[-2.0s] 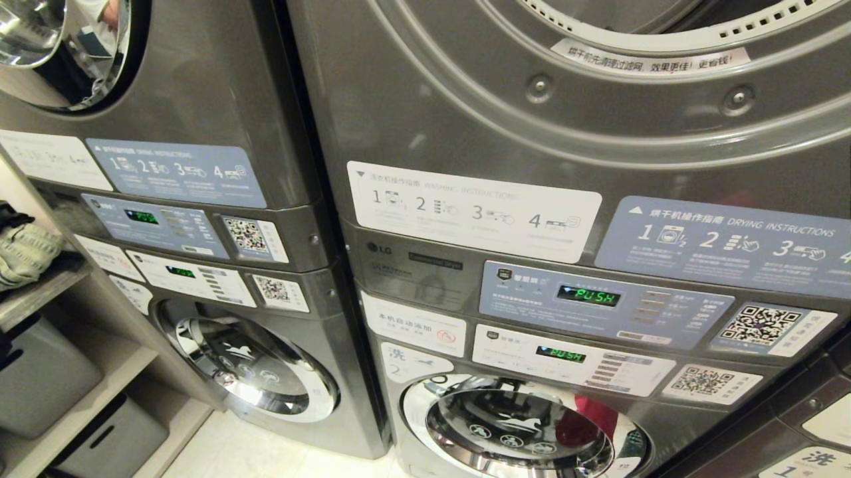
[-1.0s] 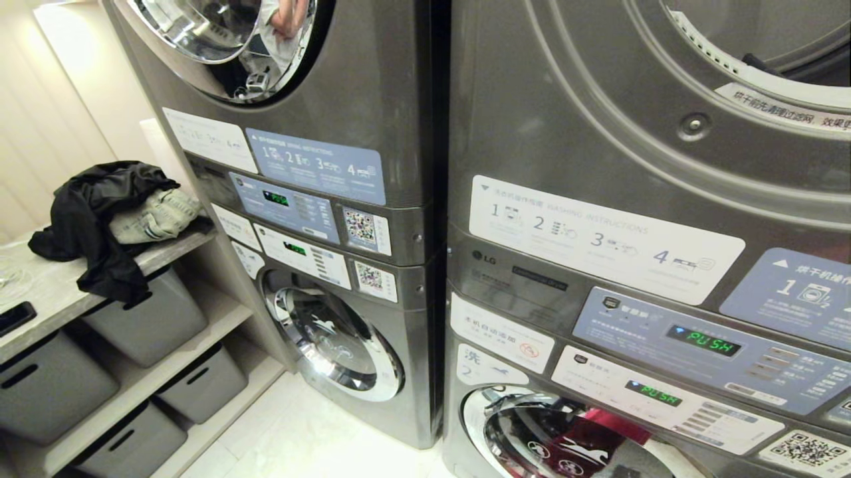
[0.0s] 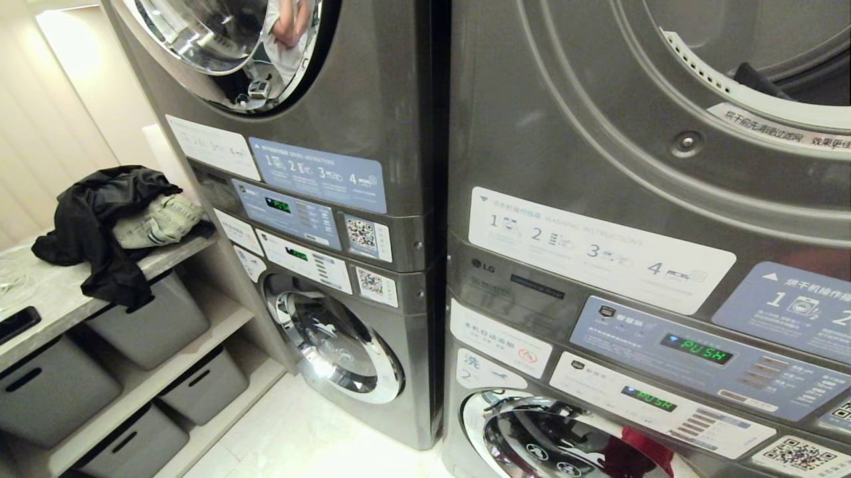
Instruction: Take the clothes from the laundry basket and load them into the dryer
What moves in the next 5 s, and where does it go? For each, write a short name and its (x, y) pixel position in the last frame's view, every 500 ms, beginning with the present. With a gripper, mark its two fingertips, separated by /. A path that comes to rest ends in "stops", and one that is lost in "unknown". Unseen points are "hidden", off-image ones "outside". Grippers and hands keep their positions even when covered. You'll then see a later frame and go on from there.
red shirt: hidden hidden hidden hidden hidden hidden hidden hidden hidden (778, 408) (752, 332)

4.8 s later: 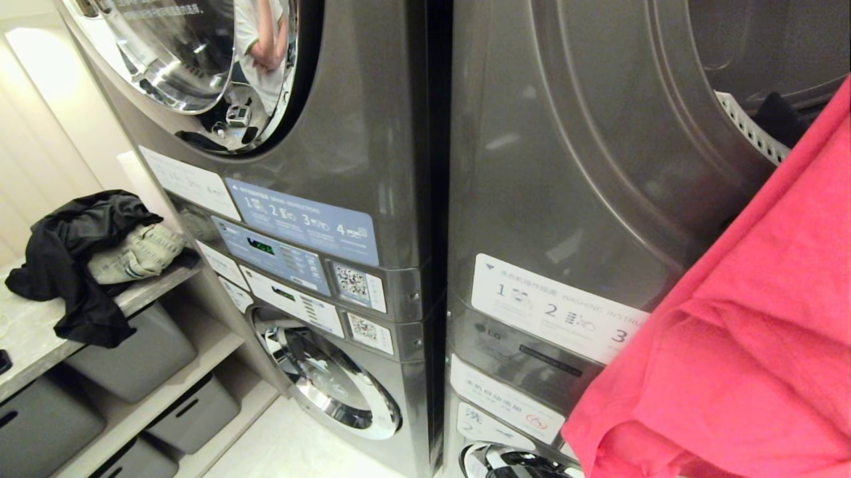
red shirt: (750, 341) (754, 318) (754, 318) (757, 310) (754, 326) (751, 337) stops

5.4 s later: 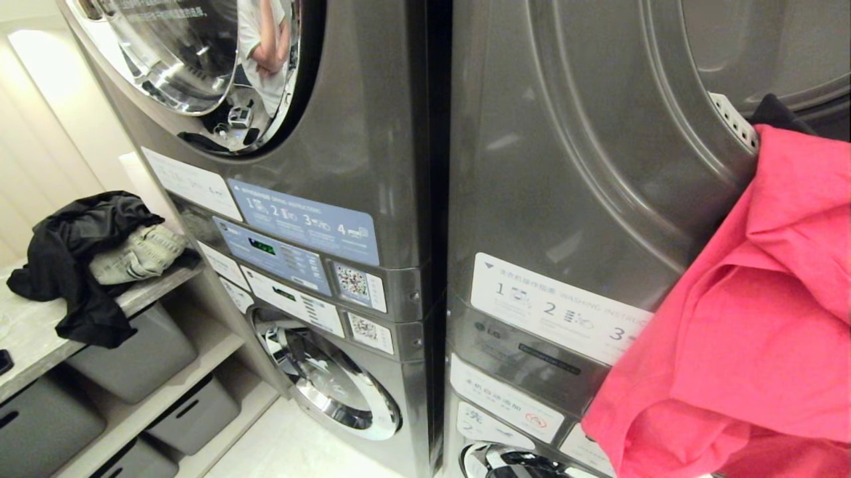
red shirt: (749, 337) (749, 337) (749, 337) (749, 337) (747, 337) (745, 337) (743, 336) (748, 335) (759, 330) (769, 310) (797, 194)
robot's right gripper: outside outside outside outside (776, 438)/(847, 400) (770, 420)/(835, 395) (800, 399)/(803, 398) (829, 386)/(834, 385) outside (843, 234)/(845, 232) outside

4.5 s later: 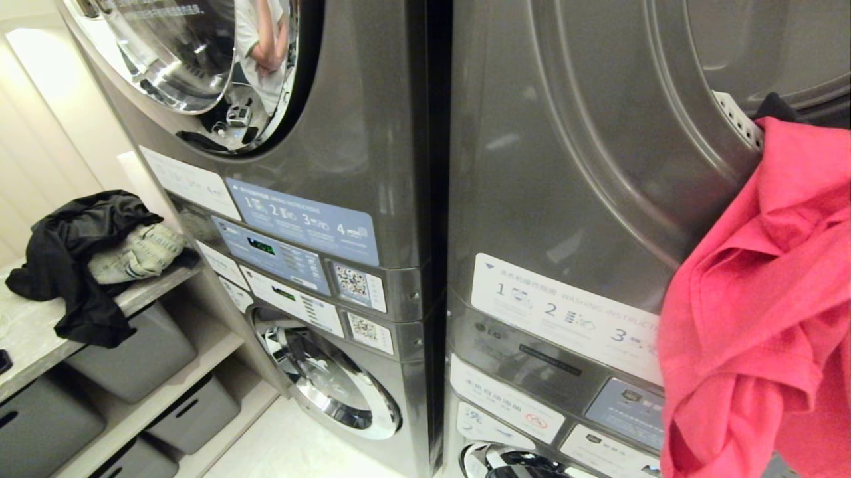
red shirt: (767, 317) (795, 202) (811, 109) (803, 74) (790, 74) (780, 88) (772, 97) (767, 101) stops
robot's right gripper: (846, 246)/(848, 244) outside outside outside outside outside (790, 27)/outside (820, 35)/outside outside outside outside

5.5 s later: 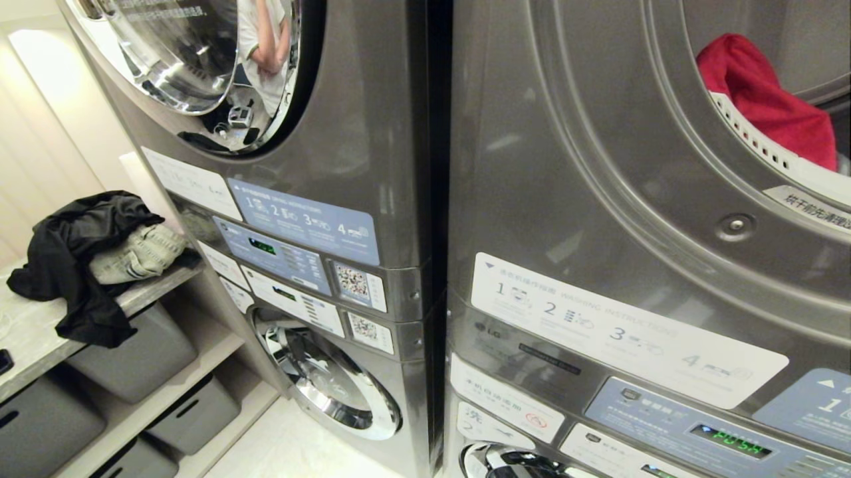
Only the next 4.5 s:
red shirt: (765, 104) (765, 104) (765, 104) (762, 103) (725, 88) (694, 83) (664, 78) (511, 76) (408, 76) (403, 74)

